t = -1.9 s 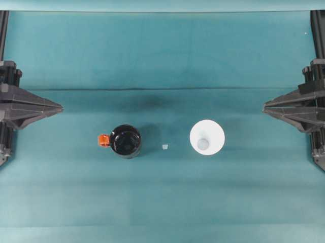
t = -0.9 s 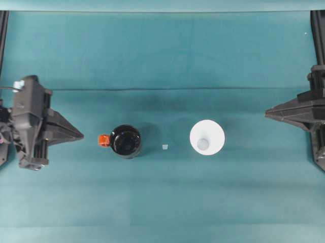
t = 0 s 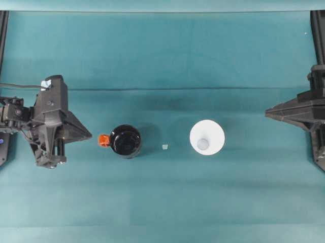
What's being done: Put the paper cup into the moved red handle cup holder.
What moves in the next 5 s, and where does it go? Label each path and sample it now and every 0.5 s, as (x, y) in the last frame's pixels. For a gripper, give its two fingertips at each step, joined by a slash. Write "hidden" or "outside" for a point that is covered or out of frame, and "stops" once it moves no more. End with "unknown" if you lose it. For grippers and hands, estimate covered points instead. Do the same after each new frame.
black cup holder with red handle: (123, 141) (123, 141) (123, 141) (123, 141) (123, 141) (123, 141) (123, 141) (123, 141) (124, 141) (124, 142) (129, 136)
left gripper: (92, 135)/(92, 137) (92, 125)/(94, 150) (103, 127)/(106, 155) (105, 127)/(108, 155) (107, 128)/(110, 154) (108, 128)/(110, 154) (108, 128)/(110, 154) (108, 131)/(109, 151) (110, 137)/(110, 147) (110, 138)/(110, 146) (113, 131)/(113, 140)

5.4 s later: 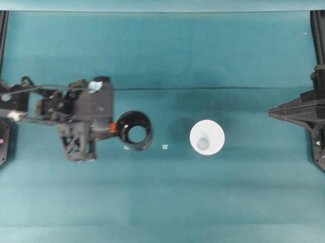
black cup holder with red handle: (133, 131) (157, 131) (161, 134) (161, 137) stops
left gripper: (116, 125)/(116, 134) (143, 126)/(143, 134) (144, 129)/(144, 138) (145, 132)/(145, 141) (145, 132)/(145, 141) (145, 133)/(145, 142) (144, 128)/(145, 148) (142, 126)/(143, 150) (128, 123)/(128, 148) (114, 120)/(113, 147) (105, 118)/(104, 146)
right gripper: (269, 111)/(268, 115) (269, 111)/(268, 115) (269, 111)/(268, 115) (269, 111)/(268, 115) (269, 111)/(268, 115) (269, 111)/(268, 115) (269, 111)/(268, 115) (268, 111)/(268, 115) (258, 109)/(258, 113) (247, 107)/(247, 111) (232, 105)/(229, 118)

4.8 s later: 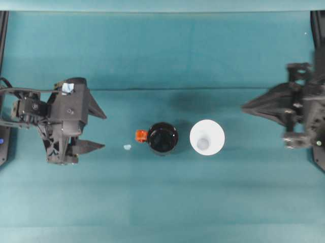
white paper cup: (207, 137) (207, 137) (207, 137) (207, 137) (207, 137) (207, 137) (207, 139) (207, 139) (207, 138) (191, 129) (179, 131)
right gripper: (241, 106)/(242, 110) (220, 104)/(213, 130) (216, 109)/(209, 134) (214, 112)/(207, 135) (211, 115)/(204, 136) (209, 123)/(206, 130) (208, 126)/(207, 129) (207, 126)/(206, 129) (206, 123)/(205, 126) (190, 112)/(189, 115) (179, 114)/(177, 117)

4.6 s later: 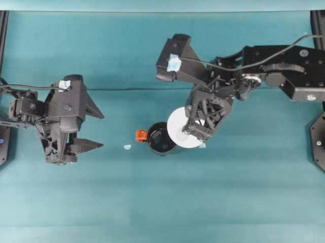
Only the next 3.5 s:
white paper cup: (187, 127) (178, 131) (168, 135) (164, 137) (163, 137) (166, 137) stops
right gripper: (187, 110)/(186, 113) (177, 115)/(176, 118) (166, 119)/(165, 122) (161, 121)/(160, 124) (161, 122)/(159, 125) (159, 117)/(152, 137) (159, 116)/(152, 138) (162, 112)/(154, 135)

